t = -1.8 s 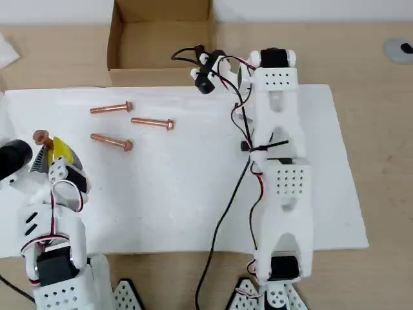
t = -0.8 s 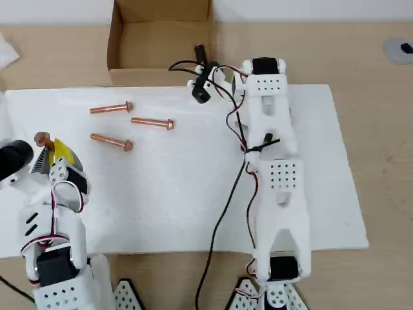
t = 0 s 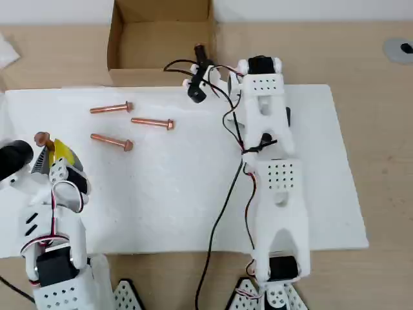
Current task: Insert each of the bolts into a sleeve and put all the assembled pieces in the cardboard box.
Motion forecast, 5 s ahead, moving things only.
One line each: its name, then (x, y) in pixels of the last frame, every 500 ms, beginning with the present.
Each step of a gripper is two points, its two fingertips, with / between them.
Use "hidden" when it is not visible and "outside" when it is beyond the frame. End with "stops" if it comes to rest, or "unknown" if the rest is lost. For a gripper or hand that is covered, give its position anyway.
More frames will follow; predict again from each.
copper bolt: (50, 146) (51, 146) (53, 145) (76, 140) (113, 133) (125, 128) (127, 128) (130, 130) (137, 131) (145, 137) (153, 144)
black sleeve: hidden hidden hidden hidden hidden (179, 143) (171, 149) (164, 148) (160, 150) stops
left gripper: (46, 147)/(56, 139) (47, 146)/(57, 139) (49, 145)/(58, 138) (71, 139)/(81, 133) (104, 133)/(115, 127) (114, 126)/(127, 120) (115, 126)/(128, 119) (117, 126)/(131, 120) (124, 128)/(138, 122) (133, 133)/(150, 130) (141, 139)/(162, 138)
right gripper: (245, 117)/(249, 105) (241, 114)/(248, 104) (238, 111)/(247, 103) (234, 125)/(245, 117) (207, 141)/(217, 133) (181, 148)/(191, 139) (167, 154)/(177, 145) (160, 154)/(170, 145) (155, 155)/(165, 145) stops

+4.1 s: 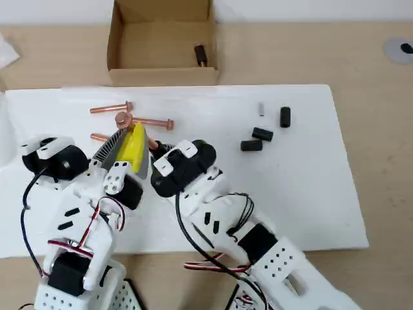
copper bolt: (138, 132) (146, 138) (154, 145) (161, 154) hidden hidden hidden hidden hidden (183, 59) (183, 59)
black sleeve: (159, 150) (159, 151) (160, 151) (162, 154) hidden hidden hidden hidden hidden (185, 62) (185, 62)
left gripper: (126, 128)/(140, 123) (134, 134)/(152, 131) (143, 140)/(164, 140) (143, 147)/(170, 151) (101, 134)/(115, 135) (77, 126)/(82, 126) (81, 127)/(87, 127) (93, 133)/(99, 132) (94, 133)/(111, 132) (100, 118)/(116, 118) (114, 115)/(125, 119)
right gripper: (154, 156)/(165, 145) (154, 156)/(165, 145) (154, 156)/(166, 145) (154, 157)/(166, 145) (167, 106)/(178, 98) (175, 60)/(186, 55) (176, 57)/(187, 52) (179, 64)/(192, 58) (179, 60)/(198, 52) (218, 62)/(236, 51) (244, 88)/(262, 79)

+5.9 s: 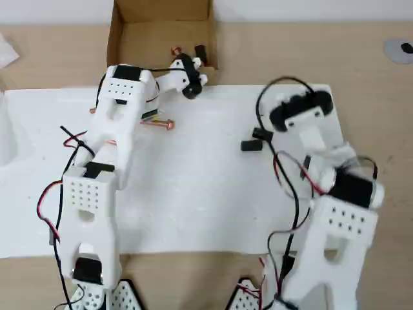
copper bolt: (153, 123) (144, 140) (141, 145) (142, 144) (143, 143) (143, 143) (146, 141) (150, 137) stops
left gripper: (139, 110)/(142, 121) (139, 112)/(144, 123) (124, 116)/(131, 125) (107, 121)/(116, 129) (105, 125)/(111, 137) (111, 132)/(114, 147) (115, 133)/(117, 150) (118, 132)/(121, 152) (116, 126)/(119, 142) (115, 118)/(119, 133) (120, 122)/(123, 135)
right gripper: (292, 134)/(308, 130) (283, 145)/(300, 140) (282, 148)/(299, 142) (280, 151)/(297, 146) (279, 153)/(296, 148) stops

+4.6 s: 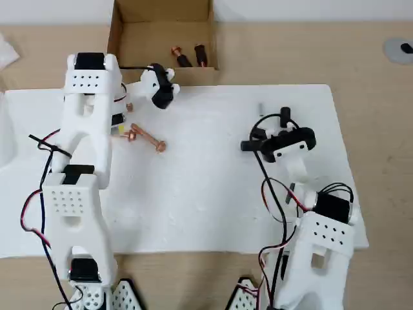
copper bolt: (115, 136) (115, 137) (115, 139) (111, 139) (108, 139) (104, 162) (101, 161) (103, 170) stops
left gripper: (116, 117)/(119, 132) (121, 123)/(124, 136) (126, 130)/(128, 139) (116, 127)/(122, 133) (106, 125)/(116, 127) (99, 148)/(109, 148) (96, 147)/(106, 147) (98, 155)/(108, 155) stops
right gripper: (278, 156)/(295, 151) (278, 156)/(295, 151) (278, 156)/(295, 151) (276, 140)/(293, 136) (275, 123)/(292, 122) (278, 103)/(296, 104) (279, 113)/(297, 114) (276, 112)/(294, 114) (270, 118)/(289, 119) stops

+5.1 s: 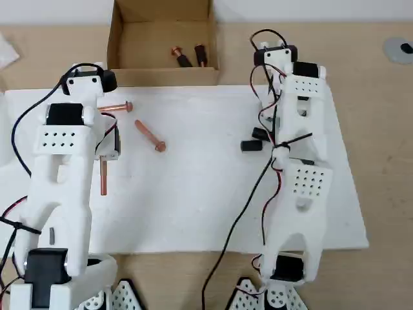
copper bolt: (103, 172) (103, 172) (103, 173) (101, 169) (95, 156) (84, 142) (88, 139) (109, 122) (131, 106) (146, 100) (153, 113)
black sleeve: hidden (283, 118) (282, 118) (282, 117) (282, 115) hidden (275, 118) (244, 127) (214, 137) (189, 148) (177, 156)
left gripper: (98, 157)/(108, 157) (98, 157)/(108, 157) (98, 158)/(108, 158) (96, 155)/(107, 155) (89, 144)/(100, 143) (78, 137)/(91, 135) (82, 132)/(95, 130) (102, 114)/(116, 111) (121, 96)/(137, 92) (137, 89)/(153, 86) (141, 102)/(158, 99)
right gripper: (270, 119)/(290, 120) (274, 118)/(290, 119) (276, 118)/(288, 118) (276, 116)/(287, 117) (280, 109)/(292, 109) (299, 86)/(312, 86) (269, 123)/(282, 118) (238, 132)/(252, 125) (207, 141)/(221, 132) (182, 151)/(196, 141) (169, 160)/(183, 148)

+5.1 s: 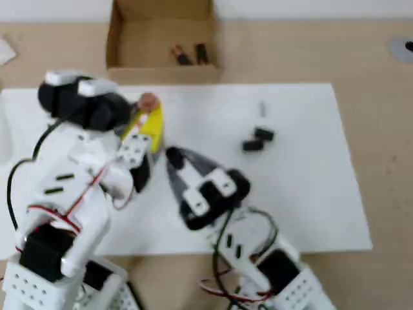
copper bolt: (154, 119) (153, 127) (153, 131) (153, 134) (154, 134) (155, 135) (158, 136) (158, 136) (159, 136) (160, 138) (161, 141)
black sleeve: (175, 158) (168, 164) (169, 163) (171, 161) stops
left gripper: (141, 107)/(158, 105) (139, 113)/(156, 111) (137, 117)/(155, 114) (137, 119)/(155, 117) (138, 120)/(156, 118) (139, 120)/(157, 118) (142, 121)/(160, 118) (142, 120)/(161, 118) (143, 120)/(161, 119) (144, 122)/(164, 121) (146, 129)/(172, 129)
right gripper: (167, 161)/(181, 149) (161, 167)/(175, 155) (161, 167)/(176, 154) (163, 166)/(177, 152) stops

